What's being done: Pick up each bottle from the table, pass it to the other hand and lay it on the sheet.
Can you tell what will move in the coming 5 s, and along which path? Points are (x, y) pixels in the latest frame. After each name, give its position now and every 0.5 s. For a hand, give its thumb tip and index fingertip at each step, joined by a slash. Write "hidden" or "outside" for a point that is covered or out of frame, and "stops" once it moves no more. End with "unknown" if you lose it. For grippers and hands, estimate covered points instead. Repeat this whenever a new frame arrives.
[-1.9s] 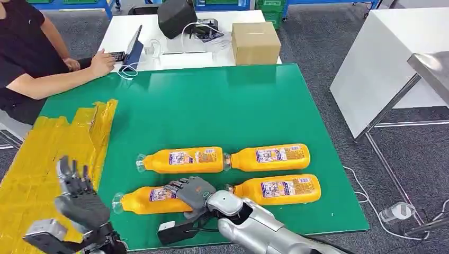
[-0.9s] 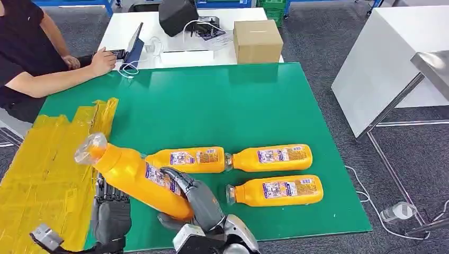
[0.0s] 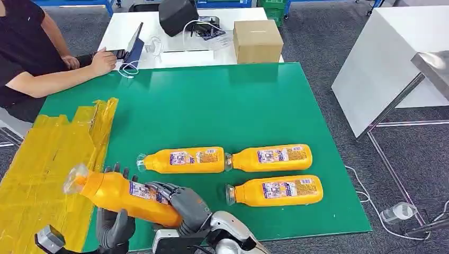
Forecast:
orange juice bottle: (126, 197) (121, 201) (126, 194) (97, 173) (99, 187) (97, 183) (95, 191) (98, 196) (99, 196) (96, 193) (65, 153)
orange juice bottle: (182, 160) (182, 160) (182, 160) (182, 160) (182, 160) (182, 160) (182, 160) (184, 161) (192, 167) (195, 170) (194, 171)
orange juice bottle: (270, 158) (270, 158) (270, 158) (270, 158) (270, 158) (270, 158) (270, 158) (271, 158) (280, 160) stops
left robot hand: (123, 210)/(108, 167) (124, 203)/(107, 173) (134, 195)/(110, 166) (120, 179)/(81, 163) (118, 199)/(118, 167) (111, 206)/(120, 169) (103, 220)/(111, 173) (95, 209)/(122, 162) (85, 196)/(123, 151) (80, 190)/(119, 144) (78, 199)/(110, 156)
right robot hand: (156, 225)/(145, 185) (153, 227)/(138, 188) (154, 222)/(144, 182) (183, 193)/(172, 145) (181, 178)/(171, 136) (183, 178)/(170, 137) (187, 183)/(173, 145) (186, 181)/(177, 154) (191, 183)/(187, 154) (195, 186)/(191, 153) (195, 179)/(197, 142)
human hand on the left: (105, 48)/(116, 56) (105, 48)/(116, 56) (105, 48)/(116, 56) (105, 48)/(116, 56) (105, 48)/(116, 57) (106, 51)/(117, 60) (104, 50)/(116, 59) (79, 80)/(86, 89) (76, 154)/(46, 173) (74, 170)/(50, 200) (51, 141)/(46, 166)
human hand on the right: (67, 65)/(74, 69) (67, 65)/(74, 69) (67, 65)/(74, 69) (68, 65)/(74, 69) (68, 66)/(74, 69) (70, 68)/(76, 72) stops

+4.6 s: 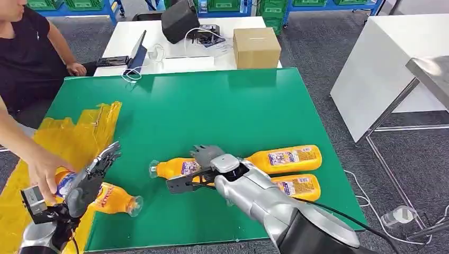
orange juice bottle: (95, 192) (58, 143) (22, 93) (25, 53) (81, 54) (96, 54) stops
orange juice bottle: (195, 171) (194, 171) (193, 171) (192, 171) (192, 169) (194, 163) (194, 163) (188, 162) (163, 157) (145, 163) (133, 177)
left robot hand: (79, 189)/(119, 143) (78, 202)/(107, 159) (76, 214)/(96, 174) (65, 225)/(82, 180) (56, 219)/(79, 173) (56, 213)/(79, 168) (53, 215)/(84, 163) (53, 215)/(87, 159) (69, 208)/(82, 160) (86, 205)/(86, 162) (104, 205)/(96, 165)
right robot hand: (195, 186)/(191, 153) (195, 178)/(199, 140) (196, 170)/(207, 127) (196, 175)/(202, 131) (202, 183)/(201, 142) (205, 181)/(203, 146) (209, 181)/(205, 149) (208, 181)/(204, 150) (191, 183)/(187, 146) (177, 191)/(173, 151) (165, 203)/(160, 162)
human hand on the left: (73, 169)/(53, 201) (45, 134)/(45, 157) (17, 100)/(36, 112) (25, 66)/(56, 69) (79, 69)/(98, 81) (93, 69)/(109, 82) (68, 84)/(70, 101) (50, 93)/(41, 113) (54, 83)/(50, 94) (56, 80)/(53, 88) (56, 81)/(52, 89)
human hand on the right: (73, 71)/(80, 76) (72, 69)/(78, 73) (71, 66)/(76, 71) (71, 65)/(76, 70) (71, 63)/(77, 67) (72, 65)/(78, 69) (72, 66)/(78, 71) (71, 66)/(78, 71) (70, 65)/(76, 70) stops

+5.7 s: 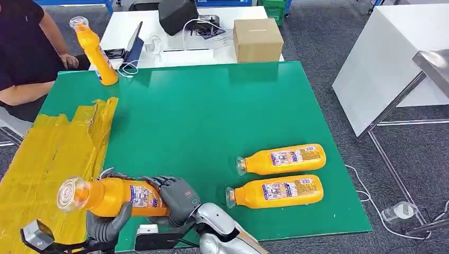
orange juice bottle: (116, 197) (104, 199) (92, 202) (81, 204) (82, 204) (81, 203) (80, 203) (79, 203) (67, 203) (48, 202) (34, 150)
left robot hand: (129, 204)/(109, 169) (121, 209)/(110, 173) (113, 213)/(110, 177) (105, 218)/(111, 180) (112, 219)/(104, 178) (96, 215)/(89, 172) (64, 208)/(68, 164) (54, 204)/(61, 160) (61, 203)/(68, 156) (70, 202)/(78, 152) (75, 194)/(84, 145)
right robot hand: (149, 219)/(142, 178) (158, 217)/(155, 171) (167, 216)/(168, 164) (176, 214)/(181, 156) (196, 214)/(193, 162) (224, 216)/(218, 168) (259, 219)/(253, 174) (286, 224)/(281, 179) (293, 224)/(290, 180) (292, 222)/(288, 178) (295, 220)/(291, 179)
human hand on the left: (55, 82)/(51, 91) (56, 83)/(51, 91) (56, 83)/(51, 91) (56, 83)/(51, 91) (56, 83)/(51, 91) (47, 75)/(49, 79) (33, 60)/(46, 60) (39, 125)/(32, 136) (38, 177)/(17, 203) (21, 185)/(6, 221) (17, 145)/(17, 169)

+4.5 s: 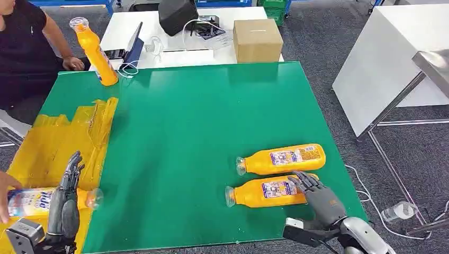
orange juice bottle: (48, 202) (34, 150) (21, 99) (20, 58) (61, 59) (71, 58) (74, 55) stops
orange juice bottle: (276, 191) (281, 194) (287, 198) (291, 201) (286, 201) (269, 202) (241, 182) (214, 146) (183, 143) (145, 171) (109, 198)
left robot hand: (70, 202)/(78, 152) (75, 194)/(84, 145) (80, 186)/(91, 138) (84, 178)/(97, 131) (87, 173)/(99, 126) (83, 180)/(100, 133) (92, 197)/(113, 145) (131, 211)/(137, 150) (155, 216)/(147, 151) (148, 212)/(133, 151) (140, 209)/(118, 154)
right robot hand: (292, 222)/(288, 178) (295, 220)/(291, 179) (298, 218)/(293, 181) (300, 215)/(295, 180) (298, 211)/(292, 177) (287, 218)/(279, 186) (255, 203)/(253, 169) (225, 170)/(232, 136) (202, 168)/(205, 131) (173, 194)/(170, 154) (146, 218)/(138, 176)
human hand on the left: (21, 185)/(6, 221) (17, 145)/(17, 169) (12, 105)/(27, 118) (18, 73)/(43, 79) (60, 73)/(78, 87) (70, 71)/(86, 86) (69, 64)/(82, 78) (61, 67)/(63, 76) (55, 83)/(49, 91) outside outside
human hand on the right: (69, 66)/(77, 70) (68, 68)/(76, 72) (67, 70)/(74, 75) (67, 72)/(73, 76) outside (59, 64)/(67, 69) (59, 62)/(67, 66) outside (62, 65)/(69, 69) stops

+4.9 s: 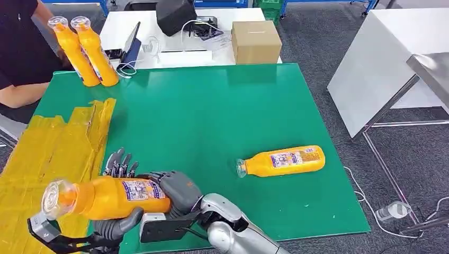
orange juice bottle: (109, 198) (109, 200) (109, 201) (105, 194) (101, 187) (97, 189) (96, 198) (97, 184) (97, 181) (99, 184) (106, 188)
left robot hand: (140, 209)/(118, 150) (139, 210)/(121, 171) (139, 210)/(116, 176) (124, 206)/(108, 173) (109, 202)/(99, 170) (106, 203)/(99, 172) (117, 210)/(111, 177) (113, 200)/(109, 160) (102, 198)/(101, 163) (99, 202)/(94, 166) (89, 209)/(81, 164)
right robot hand: (146, 218)/(138, 176) (146, 220)/(141, 178) (146, 220)/(142, 178) (166, 213)/(163, 168) (186, 205)/(184, 157) (200, 199)/(199, 149) (204, 195)/(202, 145) (204, 190)/(201, 140) (205, 188)/(203, 139) (209, 188)/(207, 139) (224, 199)/(223, 150)
human hand on the left: outside outside outside outside outside outside outside outside outside (47, 73)/(55, 77) (28, 73)/(46, 75)
human hand on the right: (62, 62)/(69, 67) (63, 62)/(69, 67) (63, 62)/(69, 67) (63, 62)/(69, 67) (63, 62)/(69, 67) (63, 62)/(69, 67) (64, 63)/(70, 67) (69, 67)/(75, 71) stops

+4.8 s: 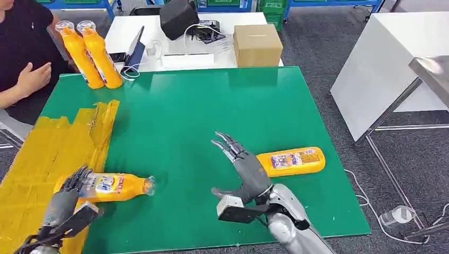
orange juice bottle: (102, 187) (112, 190) (112, 190) (67, 185) hidden hidden (19, 59) (38, 57) (56, 55) (64, 54) (64, 54)
orange juice bottle: (282, 161) (282, 161) (282, 161) (282, 161) (282, 161) (282, 161) (282, 162) (282, 163) (282, 164) (273, 162) (257, 157)
left robot hand: (100, 210)/(91, 169) (71, 208)/(65, 156) (44, 209)/(58, 157) (45, 219)/(64, 155) (42, 218)/(63, 149) (42, 214)/(64, 146) (44, 212)/(68, 143) (48, 207)/(72, 140) (52, 202)/(77, 137) (60, 205)/(83, 140) (71, 214)/(92, 148)
right robot hand: (213, 190)/(211, 141) (242, 213)/(240, 164) (280, 219)/(282, 175) (295, 202)/(298, 157) (295, 189)/(296, 149) (291, 181)/(292, 144) (294, 176)/(291, 138) (295, 176)/(291, 142) (295, 176)/(292, 146) (287, 176)/(285, 146) (273, 176)/(273, 142)
human hand on the left: (30, 63)/(51, 63) (25, 88)/(39, 93) (82, 161)/(44, 191) (42, 165)/(33, 192) outside outside (15, 72)/(40, 84) (25, 59)/(44, 74) (35, 47)/(48, 65) outside outside

